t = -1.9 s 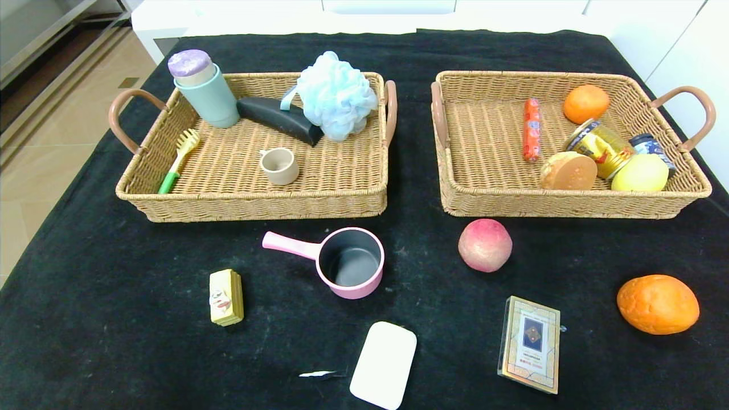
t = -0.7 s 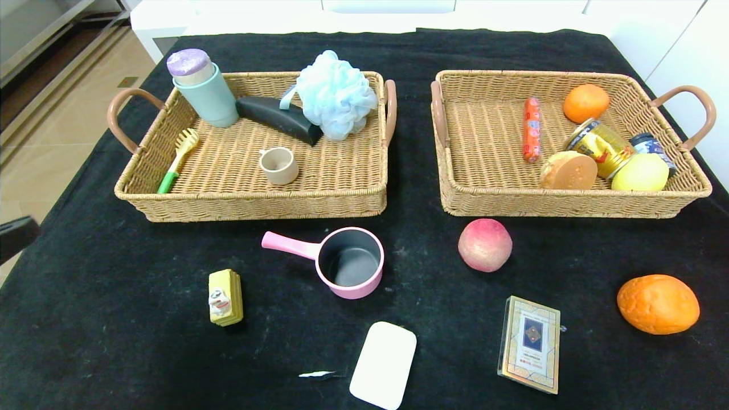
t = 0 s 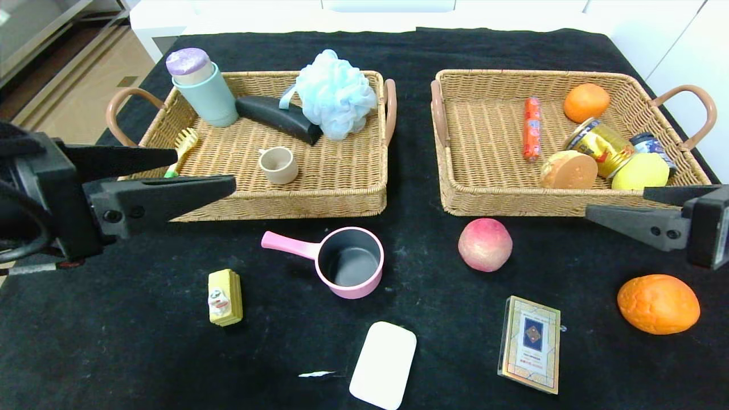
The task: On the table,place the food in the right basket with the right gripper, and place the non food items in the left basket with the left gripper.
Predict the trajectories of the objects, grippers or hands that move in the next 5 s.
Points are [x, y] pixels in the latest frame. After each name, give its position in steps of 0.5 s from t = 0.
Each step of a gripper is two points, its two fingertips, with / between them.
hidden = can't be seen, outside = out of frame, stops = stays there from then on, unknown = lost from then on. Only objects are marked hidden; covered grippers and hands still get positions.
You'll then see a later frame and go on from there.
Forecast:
pink peach: [485, 245] [485, 245] [485, 245] [485, 245] [485, 245] [486, 245] [490, 245] [494, 246] [504, 216] [521, 159] [527, 116]
left gripper: [235, 184]/[177, 156] [290, 211]/[236, 175] [294, 221]/[240, 181] [296, 223]/[241, 182] stops
right gripper: [585, 212]/[644, 194] [523, 224]/[580, 197] [480, 230]/[538, 203] [467, 236]/[526, 210] [454, 242]/[514, 218] [445, 247]/[506, 224] [451, 247]/[511, 224] [457, 247]/[516, 224] [468, 216]/[526, 194] [484, 156]/[542, 136] [492, 109]/[546, 94]

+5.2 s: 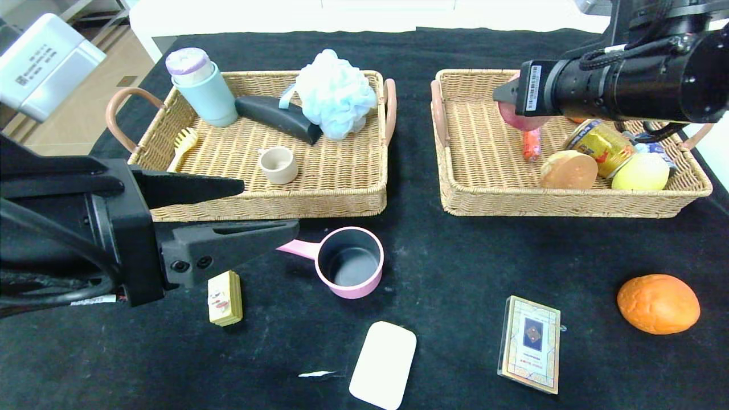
pink peach: [525, 104] [514, 101] [508, 111] [509, 130] stops
right gripper: [493, 95]/[544, 82] [486, 95]/[534, 84] [479, 106]/[527, 94] [474, 111]/[531, 90] [488, 107]/[546, 85] [533, 124]/[591, 101] [586, 149]/[645, 124] [624, 195]/[684, 169] [638, 243]/[695, 214] [631, 281]/[687, 251] [611, 286]/[666, 260]

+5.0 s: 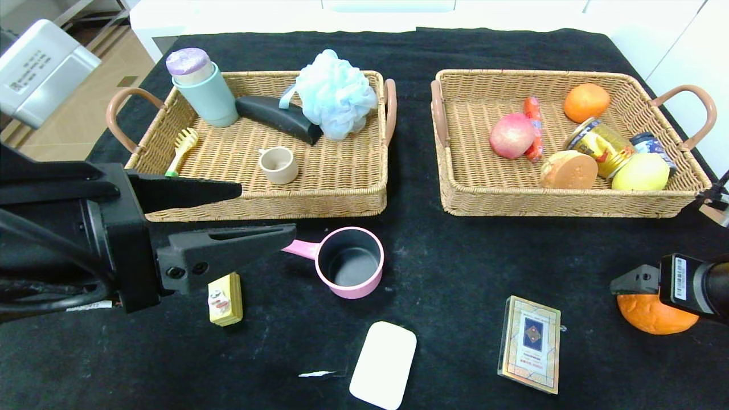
orange bread bun: [658, 304] [658, 304] [657, 304] [656, 304] [656, 304] [661, 287] [672, 227] [648, 164] [593, 129] [546, 115] [521, 112]
right gripper: [611, 286]/[666, 260] [604, 292]/[660, 266] [608, 295]/[659, 270] [611, 297]/[658, 273] [610, 297]/[658, 273] [615, 280]/[664, 257] [625, 221]/[676, 197] [603, 160]/[656, 137] [555, 126]/[606, 109] [514, 108]/[561, 96] [491, 107]/[537, 94]

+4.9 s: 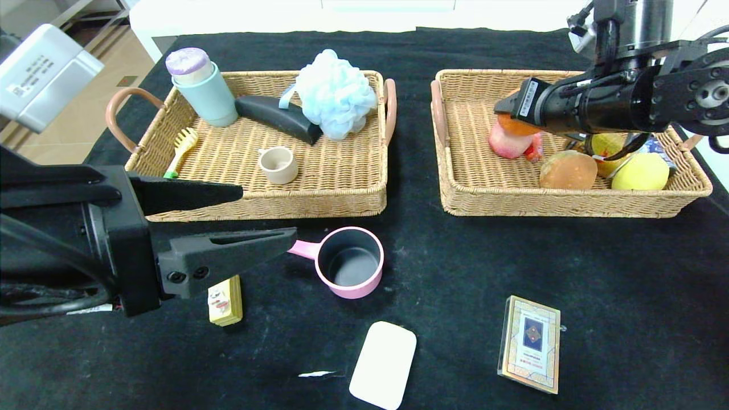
orange bread bun: [524, 113] [513, 113] [502, 145] [492, 155] [481, 166] [477, 170] stops
left gripper: [296, 236]/[243, 192] [296, 236]/[243, 192] [296, 236]/[241, 191] [296, 235]/[241, 191] [295, 235]/[241, 190] [295, 235]/[241, 191] [296, 237]/[242, 193] [297, 239]/[243, 195] [301, 244]/[248, 199] stops
right gripper: [493, 107]/[540, 95] [484, 106]/[531, 93] [482, 109]/[533, 90] [486, 105]/[538, 85] [490, 100]/[543, 80] [501, 117]/[554, 93] [516, 148]/[571, 117] [529, 182]/[584, 146] [530, 225]/[585, 191] [529, 267]/[584, 236] [502, 299]/[557, 270]

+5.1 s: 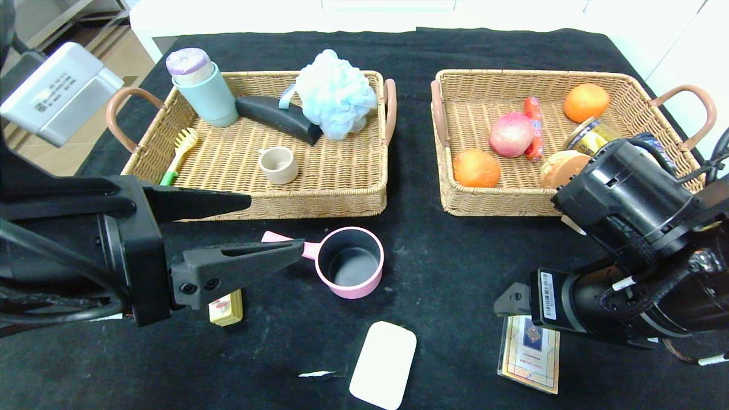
playing card box: [530, 344] [530, 344] [530, 344] [530, 344] [531, 345] [531, 346] [521, 329] [494, 298] [462, 268] [447, 263] [444, 267]
right gripper: [494, 307]/[550, 279] [489, 314]/[546, 288] [489, 321]/[546, 298] [492, 325]/[549, 307] [498, 328]/[552, 316] [500, 330]/[554, 321] [489, 316]/[545, 306] [463, 288]/[519, 277] [433, 261]/[485, 250] [419, 256]/[468, 245] [415, 255]/[469, 243]

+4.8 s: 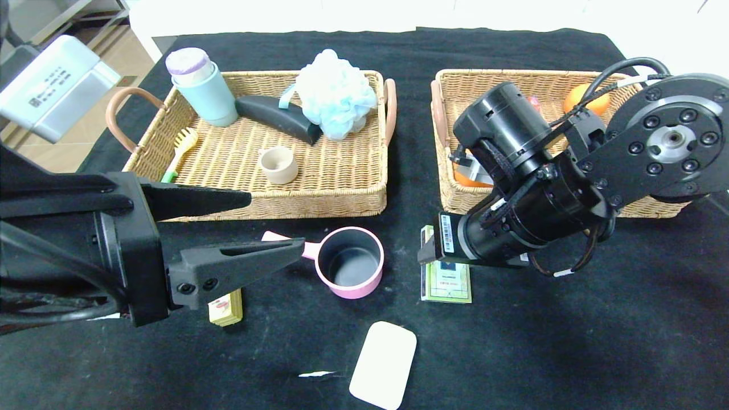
left gripper: [305, 246]/[252, 198] [304, 245]/[251, 197] [304, 246]/[251, 198] [306, 249]/[253, 201] [307, 254]/[254, 206] [302, 253]/[249, 204] [295, 253]/[242, 204] [277, 263]/[218, 215] [258, 273]/[195, 225] [246, 279]/[182, 236] [244, 280]/[191, 247]
right gripper: [418, 256]/[467, 246] [412, 254]/[472, 240] [419, 249]/[479, 226] [457, 238]/[511, 208] [515, 223]/[562, 195] [577, 209]/[605, 185] [630, 198]/[641, 177] [625, 203]/[639, 183] [619, 208]/[638, 188] stops

